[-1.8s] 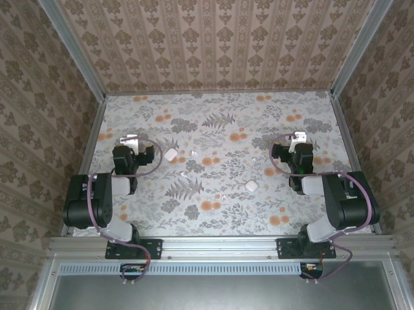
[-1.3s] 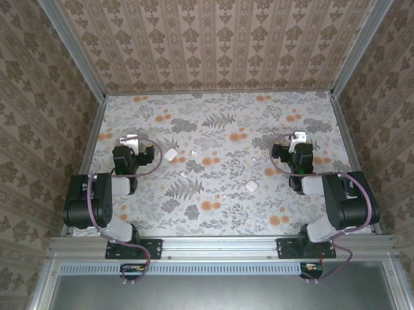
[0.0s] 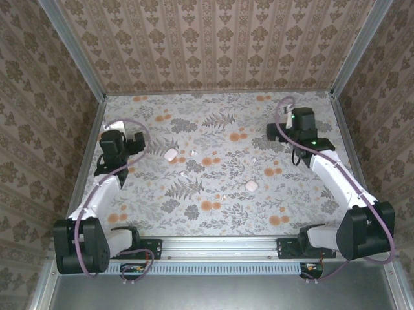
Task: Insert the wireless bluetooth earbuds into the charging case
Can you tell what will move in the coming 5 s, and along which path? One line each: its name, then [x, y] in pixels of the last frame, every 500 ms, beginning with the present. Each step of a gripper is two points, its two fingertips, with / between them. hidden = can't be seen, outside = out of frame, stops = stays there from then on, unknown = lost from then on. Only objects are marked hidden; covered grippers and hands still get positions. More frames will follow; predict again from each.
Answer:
white earbud charging case: [252, 186] [252, 186] [252, 186] [252, 186] [246, 183] [238, 166] [236, 149] [234, 142] [232, 135] [225, 134] [216, 139]
robot's left gripper: [113, 138]/[137, 134] [155, 149]/[177, 152] [183, 147]/[204, 151] [183, 148]/[204, 152] [176, 146]/[198, 151] [184, 140]/[202, 149] [216, 141]/[230, 155] [222, 133]/[235, 144] [229, 134]/[236, 141] [224, 134]/[227, 137] [210, 136]/[212, 139]
robot's right gripper: [272, 127]/[296, 127] [247, 181]/[264, 169] [246, 188]/[260, 179] [247, 190]/[258, 183] [243, 188]/[252, 186] [233, 164]/[242, 167] [230, 139]/[235, 148] [230, 132]/[235, 142] [230, 131]/[235, 141] [231, 126]/[239, 138] [231, 139]/[240, 129]

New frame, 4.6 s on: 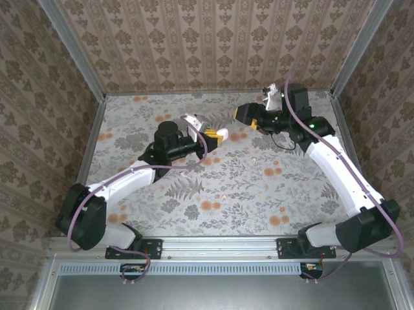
white earbud charging case: [222, 134] [213, 140] [213, 150] [212, 150] [212, 148] [214, 145] [215, 141] [215, 141] [215, 142] [215, 142] [210, 146]
robot's left gripper: [219, 135]/[221, 137] [210, 141]/[211, 144] [210, 149]/[210, 152] [210, 150]/[210, 154] [206, 141]/[207, 152] [206, 138]/[208, 151] [212, 138]/[214, 148] [214, 140]/[215, 149] [215, 145]/[216, 149] [215, 147]/[215, 149] [208, 149]/[209, 152]
robot's right gripper: [234, 116]/[245, 122] [228, 148]/[235, 135] [218, 159]/[219, 147] [214, 155]/[214, 148] [214, 145]/[215, 143] [219, 139]/[219, 136] [218, 143]/[218, 141] [218, 144]/[218, 142] [218, 145]/[218, 143] [217, 149]/[218, 140] [219, 146]/[223, 137]

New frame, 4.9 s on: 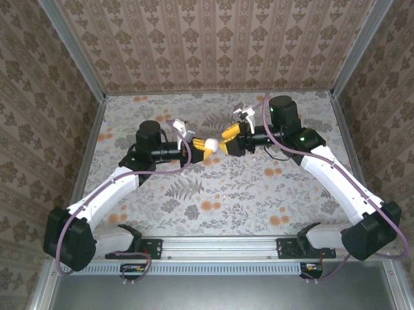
white earbud charging case: [211, 145] [207, 152] [205, 155] [205, 152] [204, 150] [205, 152] [203, 154] [197, 153] [191, 157] [187, 163] [186, 164]
robot's left gripper: [210, 148]/[211, 151] [205, 155]/[206, 158] [204, 158]/[205, 160] [205, 156]/[206, 159] [204, 154]/[205, 156] [205, 157]/[206, 159] [205, 158]/[205, 161] [201, 157]/[202, 159] [190, 159]/[192, 162] [186, 167]/[188, 169] [184, 169]/[186, 171]
robot's right gripper: [219, 145]/[222, 136] [212, 154]/[217, 145] [209, 155]/[214, 146] [207, 154]/[212, 146] [205, 150]/[211, 142] [209, 143]/[216, 135] [212, 138]/[220, 132] [216, 134]/[225, 131] [226, 178]/[236, 181] [221, 195]/[229, 196] [221, 196]/[226, 196]

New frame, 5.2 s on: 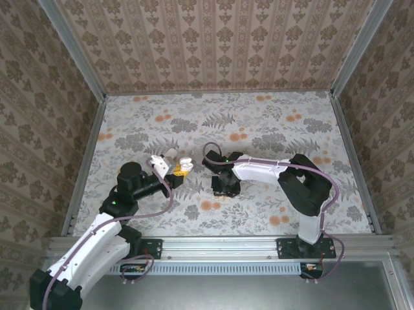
white earbud charging case: [186, 164] [186, 165] [187, 165] [187, 165] [188, 165] [188, 165] [187, 165] [188, 162] [197, 155] [201, 143] [199, 138]
white wireless earbud: [223, 198] [225, 192] [234, 181] [235, 181] [235, 181] [235, 181] hidden hidden hidden [206, 139] [202, 136]
robot's left gripper: [184, 169]/[186, 171] [184, 169]/[186, 171] [186, 170]/[188, 172] [186, 170]/[188, 172] [186, 170]/[188, 172] [186, 170]/[188, 172] [186, 170]/[188, 172] [187, 167]/[189, 169] [196, 159]/[198, 161] [200, 148]/[202, 150] [199, 143]/[202, 145]
robot's right gripper: [220, 195]/[224, 195] [221, 188]/[224, 188] [227, 180]/[234, 178] [231, 171]/[240, 169] [230, 180]/[237, 178] [231, 181]/[238, 179] [232, 180]/[235, 179] [234, 167]/[236, 167] [222, 149]/[223, 149] [208, 137]/[209, 138] [204, 134]/[205, 135]

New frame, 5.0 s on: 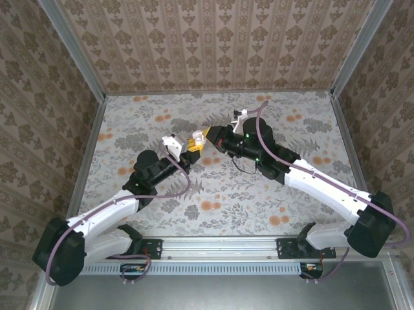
robot's right gripper: [204, 134]/[205, 135] [204, 134]/[205, 135] [204, 133]/[205, 134] [204, 132]/[205, 133] [206, 135]/[207, 136] [206, 136]/[210, 140] [210, 127]/[217, 131] [201, 137]/[210, 139] [201, 140]/[210, 140] [201, 140]/[208, 140] [205, 143]/[208, 142]

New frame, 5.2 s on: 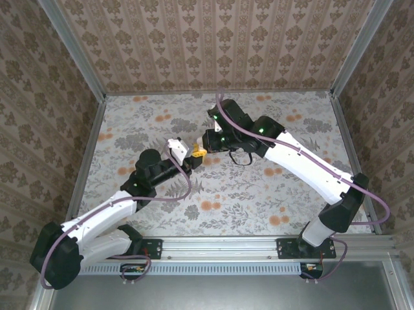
white earbud charging case: [202, 143] [204, 147] [206, 149] [207, 149] stops
robot's left gripper: [203, 149]/[205, 151] [206, 152]/[207, 154] [209, 154]/[210, 157] [210, 156]/[211, 159] [210, 154]/[211, 157] [211, 155]/[212, 158] [211, 155]/[212, 158] stops
robot's right gripper: [206, 143]/[208, 143] [207, 145]/[208, 145] [208, 148]/[209, 147] [206, 151]/[209, 147] [205, 145]/[215, 139] [209, 141]/[219, 137] [232, 134]/[243, 134] [251, 148]/[259, 149] [252, 155]/[259, 156] [253, 158]/[259, 158] [253, 160]/[258, 161]

